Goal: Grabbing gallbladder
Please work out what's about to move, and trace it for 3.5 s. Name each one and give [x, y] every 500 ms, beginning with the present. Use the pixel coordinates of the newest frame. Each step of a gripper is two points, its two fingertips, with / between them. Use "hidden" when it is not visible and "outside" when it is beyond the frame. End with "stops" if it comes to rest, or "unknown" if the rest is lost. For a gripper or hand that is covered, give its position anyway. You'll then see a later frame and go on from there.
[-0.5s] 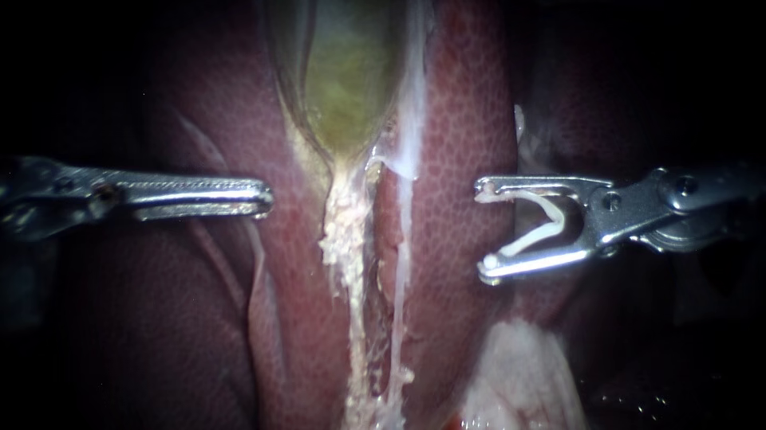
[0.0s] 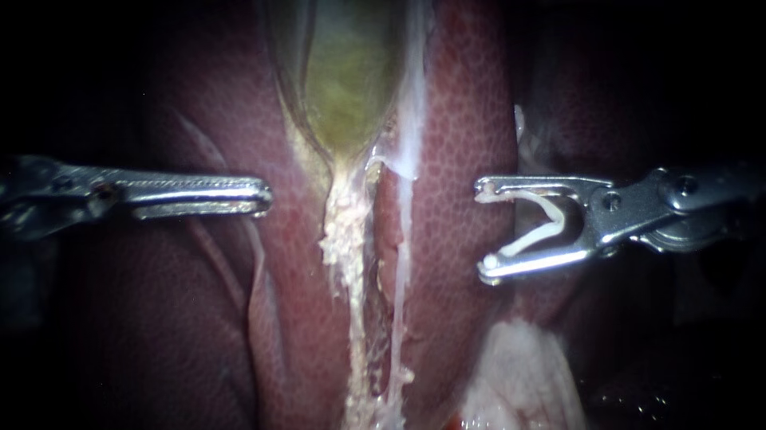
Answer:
green gallbladder: [348, 88] [348, 88] [348, 88] [348, 87] [346, 84] [342, 84] [337, 85] [331, 86]
left gripper: [267, 190]/[267, 207] [289, 194]/[292, 226] [311, 198]/[317, 246] [328, 198]/[338, 255] [338, 191]/[355, 246] [319, 189]/[332, 232] [293, 188]/[300, 216] [267, 187]/[269, 200]

